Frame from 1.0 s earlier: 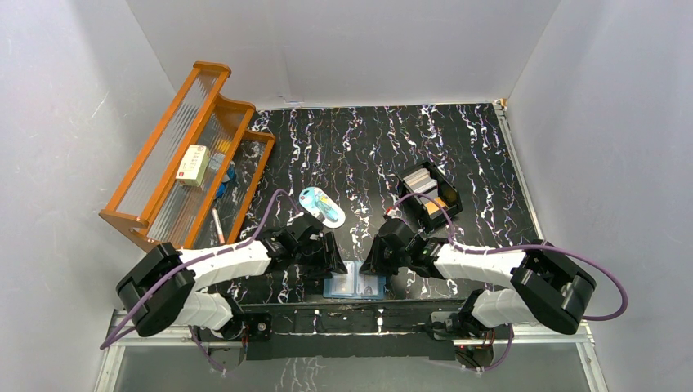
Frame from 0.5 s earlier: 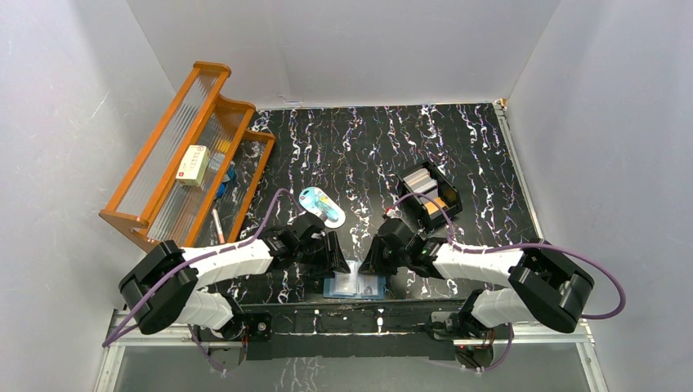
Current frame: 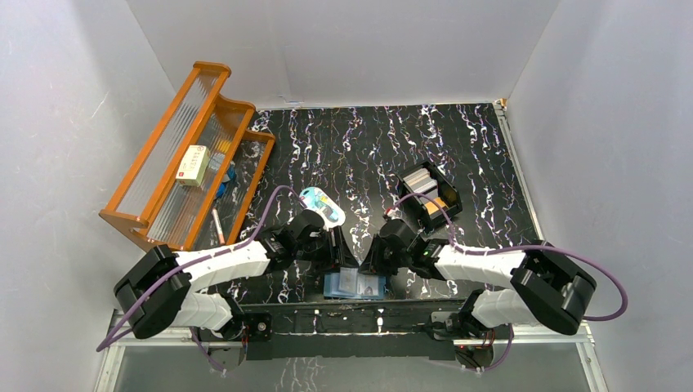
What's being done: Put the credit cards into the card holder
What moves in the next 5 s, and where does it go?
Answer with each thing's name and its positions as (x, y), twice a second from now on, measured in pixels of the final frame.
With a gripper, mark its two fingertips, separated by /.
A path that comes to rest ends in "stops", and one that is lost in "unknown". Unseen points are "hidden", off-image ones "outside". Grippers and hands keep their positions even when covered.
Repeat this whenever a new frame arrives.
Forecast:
silver credit card: (348, 280) (355, 280) (363, 280) stops
robot's left gripper: (345, 269)/(358, 265) (353, 269)/(366, 265) (361, 274)/(376, 271) (340, 265)/(357, 264) (327, 268)/(345, 267) stops
robot's right gripper: (360, 269)/(363, 271) (373, 264)/(380, 265) (410, 218)/(417, 221) (423, 190)/(433, 198) (431, 171)/(441, 180) (424, 179)/(434, 187) (421, 199)/(429, 206) (427, 209)/(435, 216) (429, 183)/(439, 195) (428, 186)/(437, 200) (428, 188)/(435, 201)

